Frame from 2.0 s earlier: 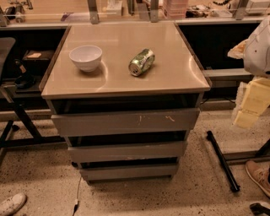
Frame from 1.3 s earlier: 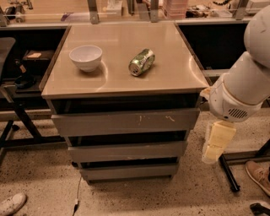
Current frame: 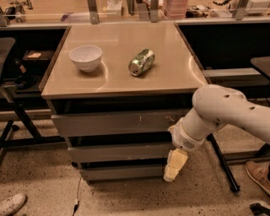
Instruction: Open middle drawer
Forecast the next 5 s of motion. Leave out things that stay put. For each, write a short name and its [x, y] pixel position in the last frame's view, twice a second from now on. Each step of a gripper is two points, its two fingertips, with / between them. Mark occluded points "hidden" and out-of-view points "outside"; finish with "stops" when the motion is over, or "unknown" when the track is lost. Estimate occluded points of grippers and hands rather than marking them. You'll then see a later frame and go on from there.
robot gripper: [168, 130]/[168, 180] [165, 132]/[163, 180] [161, 135]/[159, 179] [160, 136]/[156, 178] [160, 139]/[154, 179] [160, 140]/[155, 178] [161, 142]/[155, 179] [160, 142]/[154, 178] [160, 142]/[153, 176] [159, 142]/[151, 174] [159, 141]/[151, 173]

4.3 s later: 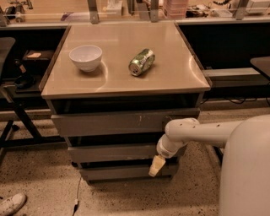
gray wooden drawer: [127, 148] [127, 148] [127, 148] [127, 148] [127, 149] [127, 151] [127, 152] [127, 156] [127, 159] [128, 161] [128, 162]
robot gripper: [159, 142]/[151, 175] [159, 141]/[151, 173] [157, 143]/[149, 175] [156, 144]/[148, 176] [156, 146]/[149, 178] [156, 148]/[150, 181] [159, 151]/[154, 184] [164, 155]/[161, 192] [171, 160]/[170, 202] [174, 164]/[175, 209] [173, 162]/[174, 205]

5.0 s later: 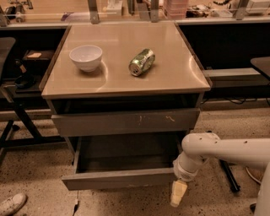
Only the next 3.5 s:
gray wooden drawer: [128, 162] [128, 162] [128, 164] [128, 166] [128, 168] [129, 172] [129, 176] [129, 176]
robot gripper: [173, 162]/[174, 205] [168, 163]/[168, 204] [167, 168]/[168, 210] [167, 170]/[168, 213] [169, 175]/[174, 214] [173, 186]/[184, 214] [182, 199]/[198, 214] [181, 198]/[197, 214]

